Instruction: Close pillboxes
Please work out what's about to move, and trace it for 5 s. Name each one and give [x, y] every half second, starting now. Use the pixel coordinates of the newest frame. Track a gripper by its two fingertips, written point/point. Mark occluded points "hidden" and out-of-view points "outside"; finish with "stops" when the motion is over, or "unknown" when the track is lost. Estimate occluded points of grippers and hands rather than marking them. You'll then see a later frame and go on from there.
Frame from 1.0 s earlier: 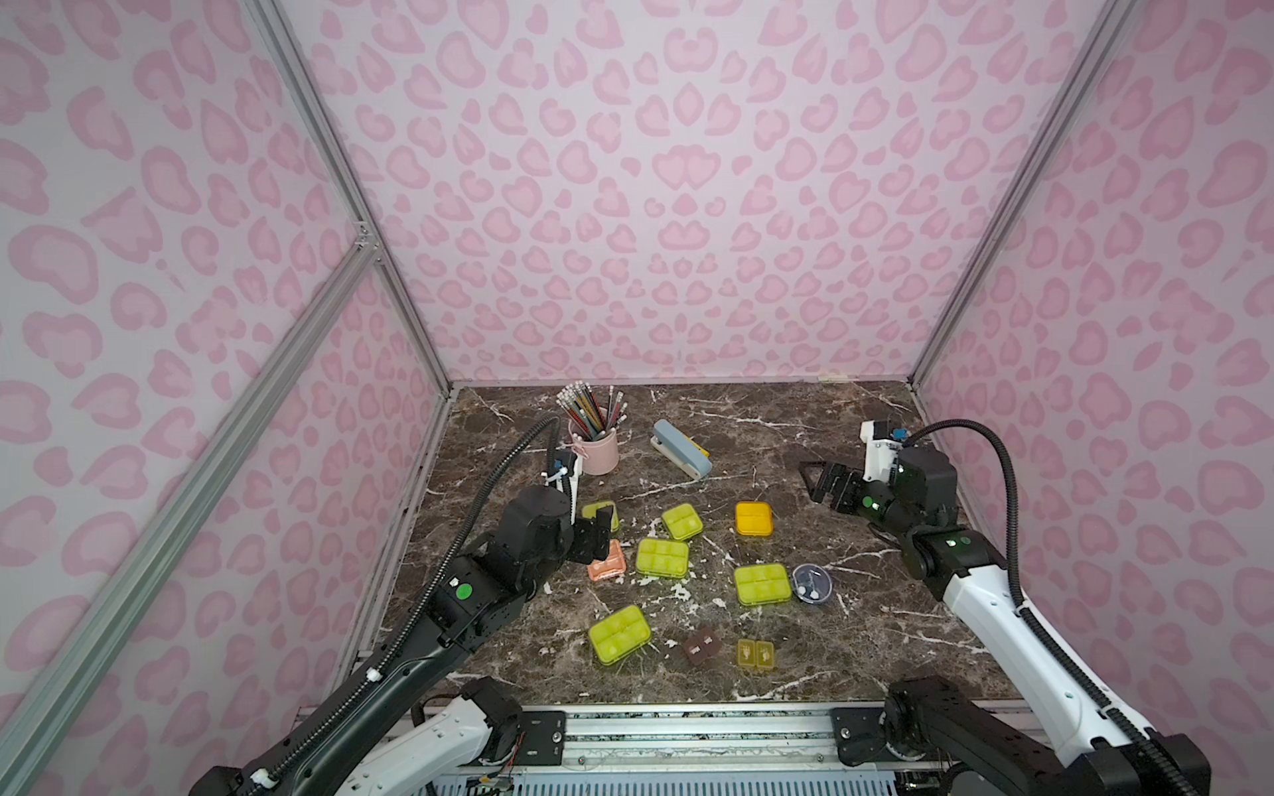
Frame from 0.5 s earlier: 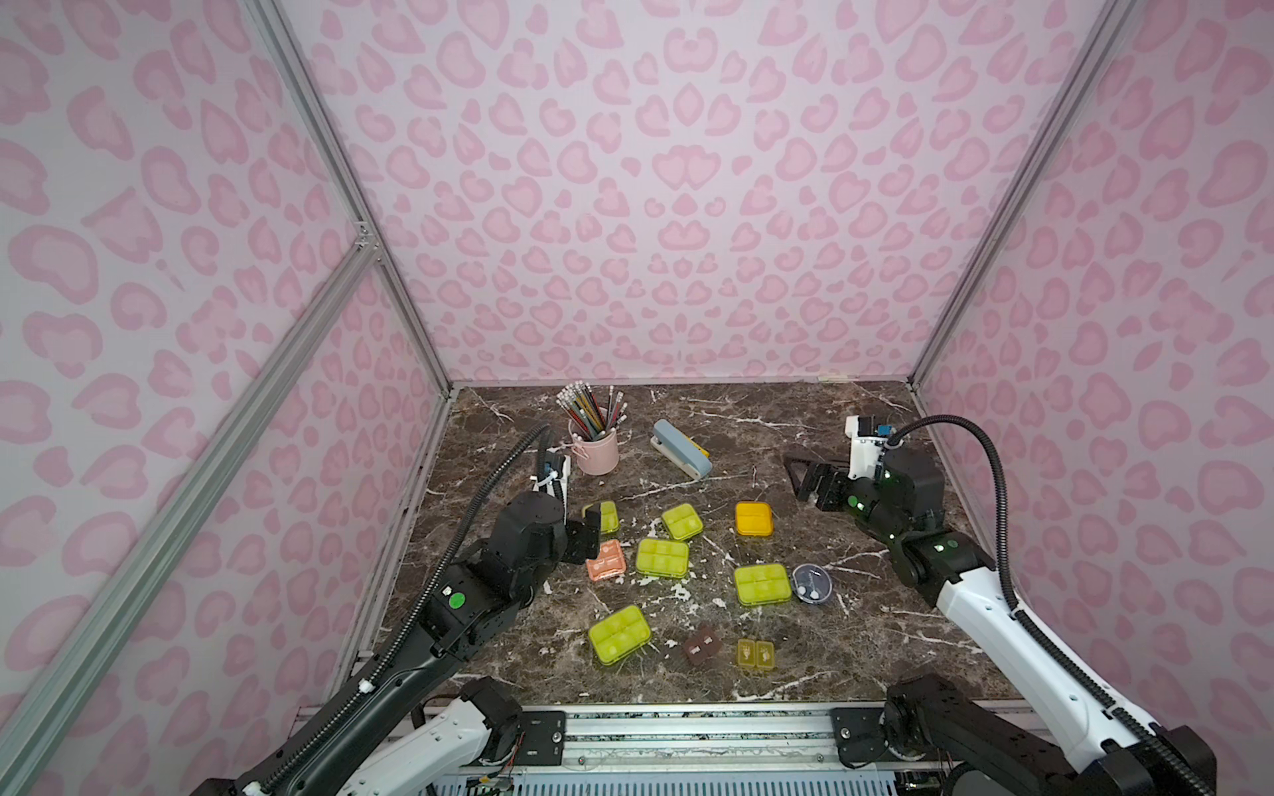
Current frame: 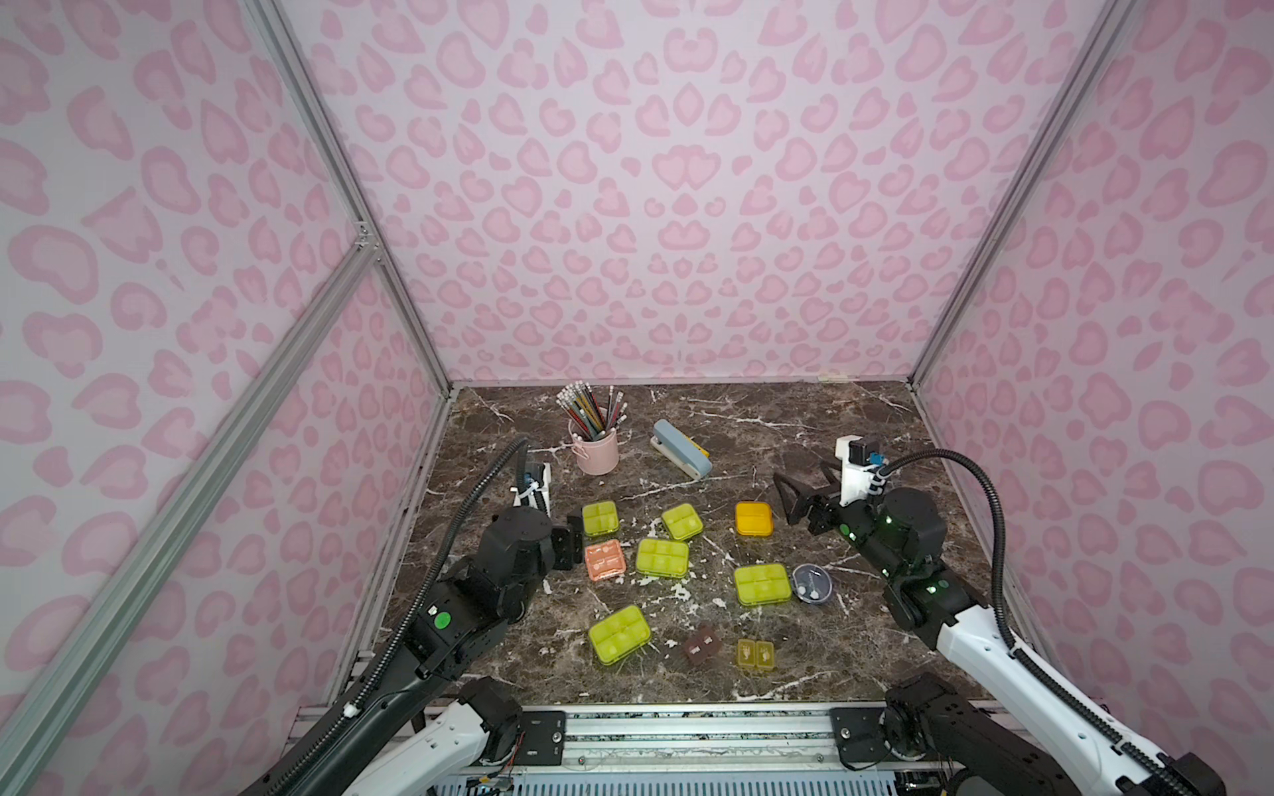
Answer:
robot's left gripper: [533, 504]/[579, 507] [520, 517]/[560, 518] [510, 520]/[547, 519] [508, 528]/[546, 530] [512, 498]/[548, 496] [504, 446]/[542, 441] [467, 510]/[506, 500] [475, 530]/[513, 522] [485, 516]/[524, 511] [480, 506]/[515, 499] [496, 492]/[529, 487]
robot's right gripper: [777, 474]/[820, 462] [780, 482]/[825, 465] [787, 487]/[833, 470] [813, 506]/[864, 495] [823, 473]/[875, 473] [845, 406]/[897, 413] [878, 445]/[930, 456] [863, 482]/[912, 490] [838, 479]/[886, 481] stops

